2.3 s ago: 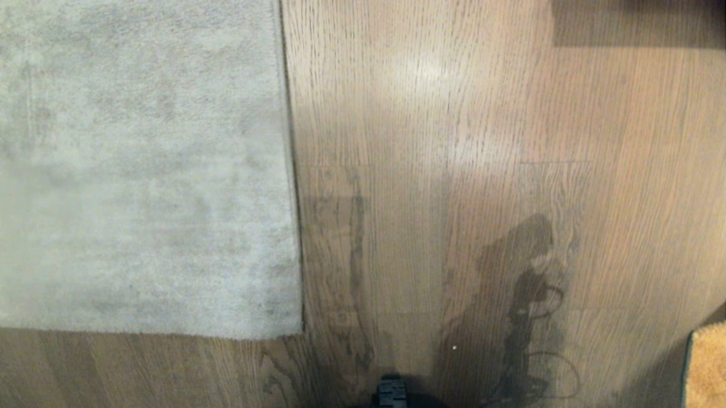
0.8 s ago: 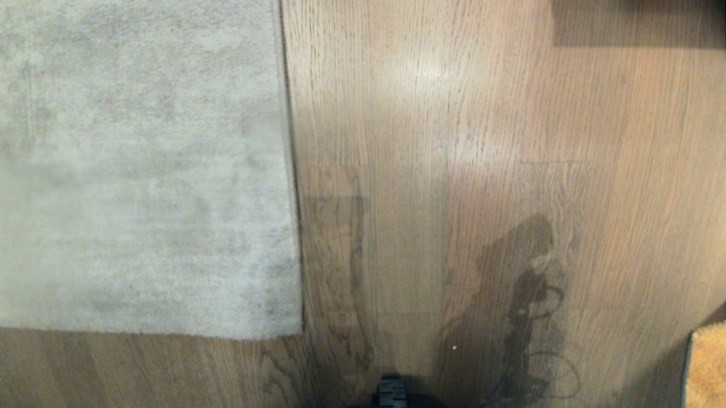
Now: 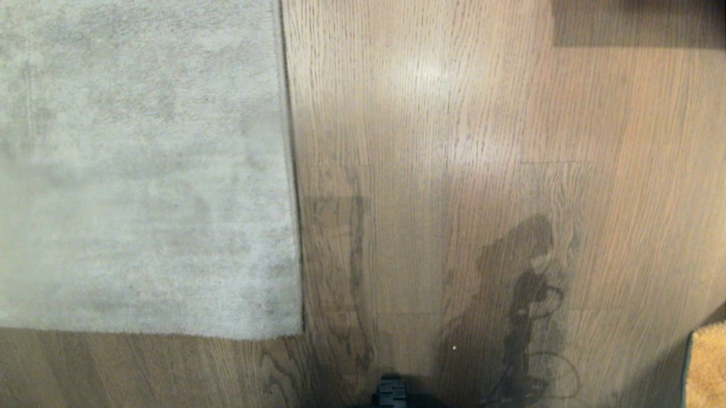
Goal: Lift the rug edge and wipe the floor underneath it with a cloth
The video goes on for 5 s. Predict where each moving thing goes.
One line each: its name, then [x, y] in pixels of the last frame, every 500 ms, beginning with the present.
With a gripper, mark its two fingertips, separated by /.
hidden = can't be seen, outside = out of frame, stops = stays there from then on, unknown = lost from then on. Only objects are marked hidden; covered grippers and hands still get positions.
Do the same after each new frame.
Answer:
robot's left gripper: outside outside outside outside outside outside outside outside [184, 372]/[186, 373] [218, 326]/[220, 327] [252, 319]/[253, 320]

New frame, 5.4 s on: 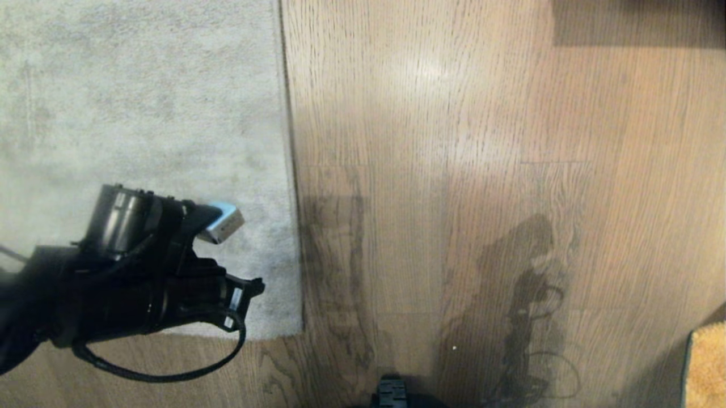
robot's left gripper: [275, 295]/[276, 295] [290, 296]/[309, 303] [295, 270]/[335, 283] [282, 262]/[330, 281] [267, 247]/[316, 271] [266, 239]/[315, 263] [269, 230]/[316, 254] [260, 228]/[307, 252] [245, 219]/[295, 244] [236, 213]/[288, 237] [257, 211]/[308, 235]

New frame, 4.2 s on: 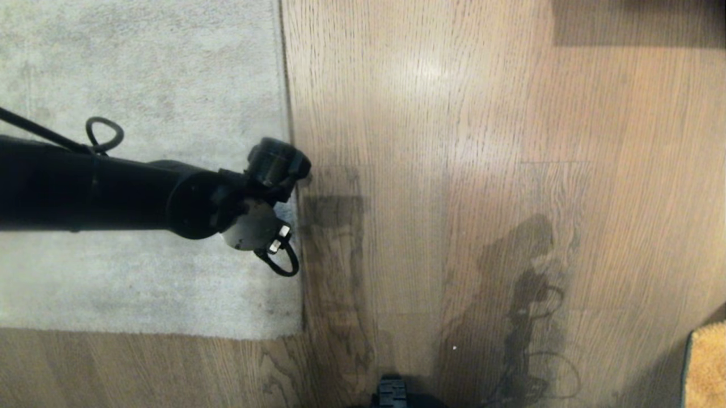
light grey rug: [145, 169] [145, 169] [145, 169] [145, 169] [143, 170] [139, 171] [134, 170] [134, 169] [136, 169] [130, 176] [124, 171]
robot's left gripper: [237, 217]/[288, 242] [242, 212]/[294, 236] [264, 211]/[314, 234] [255, 213]/[303, 236] [225, 211]/[276, 235] [194, 203]/[251, 229] [169, 194]/[231, 220] [175, 174]/[238, 199] [189, 172]/[249, 196] [179, 207]/[239, 236] [182, 232]/[241, 266]

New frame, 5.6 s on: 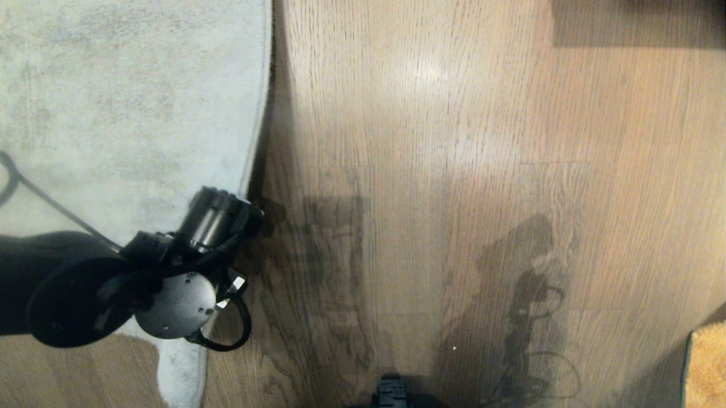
light grey rug: [126, 171] [128, 168] [130, 167] [133, 166] [133, 165] [134, 164] [131, 162] [127, 158] [123, 152] [121, 147] [118, 143]
robot's left gripper: [188, 253]/[246, 286] [193, 269]/[249, 300] [184, 270]/[239, 300] [200, 268]/[254, 296] [209, 279]/[261, 308] [221, 290]/[244, 302] [218, 293]/[222, 295] [204, 284]/[209, 286] [187, 268]/[192, 270] [161, 243]/[167, 245] [136, 228]/[143, 230]

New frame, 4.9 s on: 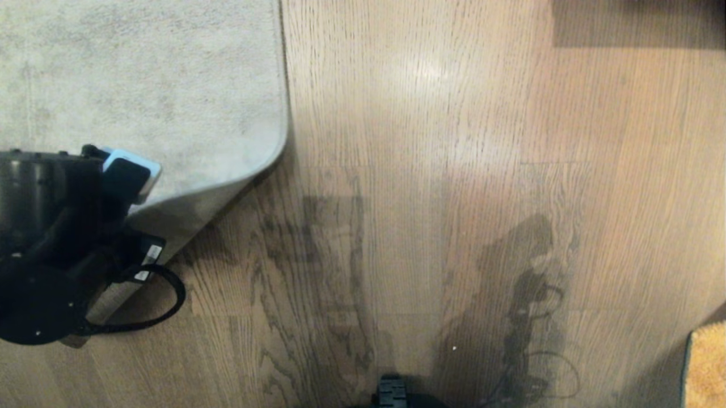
light grey rug: [119, 144] [117, 143] [117, 143] [118, 144] [124, 147] [139, 152] [146, 154] [151, 155] [152, 153] stops
robot's left gripper: [141, 230]/[148, 232] [126, 228]/[133, 230] [120, 234]/[127, 236] [117, 239]/[124, 241] [117, 241]/[125, 243] [116, 241]/[123, 243] [122, 238]/[129, 240] [155, 221]/[161, 223] [165, 176]/[170, 179] [165, 168]/[171, 171] [158, 177]/[163, 180]

